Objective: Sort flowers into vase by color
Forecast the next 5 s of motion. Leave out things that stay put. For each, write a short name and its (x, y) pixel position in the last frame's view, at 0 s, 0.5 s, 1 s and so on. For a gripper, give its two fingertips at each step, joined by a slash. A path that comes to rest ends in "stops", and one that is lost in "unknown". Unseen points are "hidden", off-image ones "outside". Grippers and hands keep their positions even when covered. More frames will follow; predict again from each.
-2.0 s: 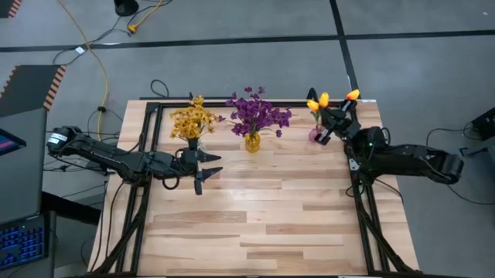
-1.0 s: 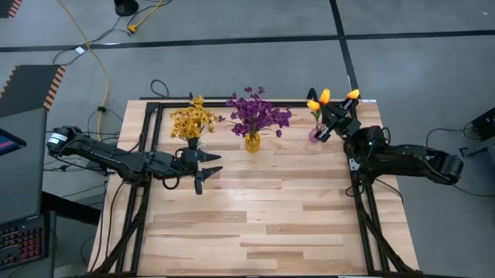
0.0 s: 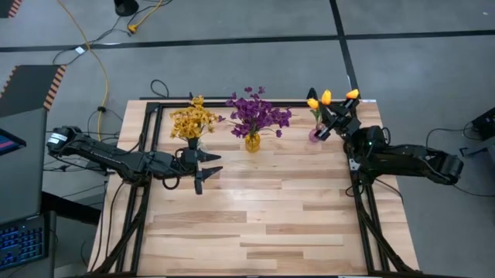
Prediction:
robot's right gripper: (320, 102)/(322, 99) (318, 102)/(322, 98) (312, 104)/(317, 99) (315, 102)/(320, 98) (312, 105)/(320, 99) (310, 108)/(320, 100) (310, 112)/(321, 105) (312, 116)/(323, 110) (314, 123)/(325, 117) (316, 130)/(327, 123) (313, 142)/(323, 133)

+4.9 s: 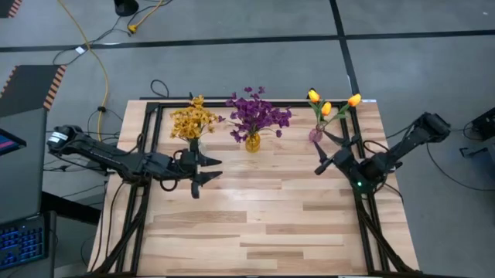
robot's left gripper: (222, 163)/(223, 172) (216, 169)/(216, 174) (213, 159)/(213, 159) (220, 157)/(220, 157) (211, 160)/(211, 160) (209, 163)/(209, 163) (209, 165)/(209, 165) (204, 164)/(204, 164) (200, 160)/(200, 160) (194, 159)/(194, 159) (190, 158)/(190, 158)
robot's right gripper: (313, 140)/(324, 131) (317, 144)/(320, 140) (325, 128)/(325, 128) (308, 134)/(308, 134) (304, 142)/(304, 142) (301, 151)/(301, 151) (301, 152)/(301, 152) (302, 151)/(302, 151) (306, 150)/(306, 150) (310, 149)/(311, 149) (311, 149)/(311, 149)

